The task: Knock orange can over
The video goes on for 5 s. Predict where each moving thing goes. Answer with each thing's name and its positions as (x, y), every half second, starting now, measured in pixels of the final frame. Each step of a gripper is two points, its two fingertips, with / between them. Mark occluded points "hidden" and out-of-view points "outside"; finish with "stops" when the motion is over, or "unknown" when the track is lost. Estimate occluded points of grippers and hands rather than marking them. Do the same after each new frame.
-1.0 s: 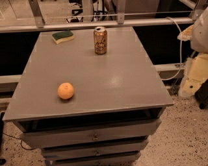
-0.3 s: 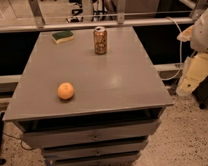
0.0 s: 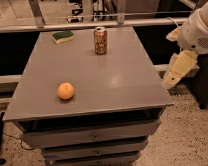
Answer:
orange soda can: (100, 41) (100, 41) (100, 41) (100, 41) (100, 41) (100, 41) (100, 41) (102, 39) (104, 35) (116, 39) (127, 45)
robot gripper: (165, 86)/(167, 38) (143, 70)/(150, 31) (123, 53)/(135, 23) (108, 45)/(122, 22) (97, 43)/(113, 24) (95, 44)/(107, 29) (94, 43)/(100, 35) (96, 41)/(100, 34) (99, 37)/(102, 30) (112, 43)/(112, 35) (125, 50)/(123, 41)

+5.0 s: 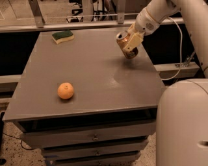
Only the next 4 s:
orange soda can: (127, 45) (129, 49) (126, 55) (124, 61) (122, 65) (122, 67) (121, 70) stops
robot gripper: (125, 50)/(123, 41) (128, 55)/(125, 45) (126, 62)/(120, 50) (125, 69)/(117, 56) (128, 73)/(115, 55) (132, 76)/(114, 51) (137, 79)/(113, 48) (148, 73)/(132, 40) (158, 67)/(151, 32)

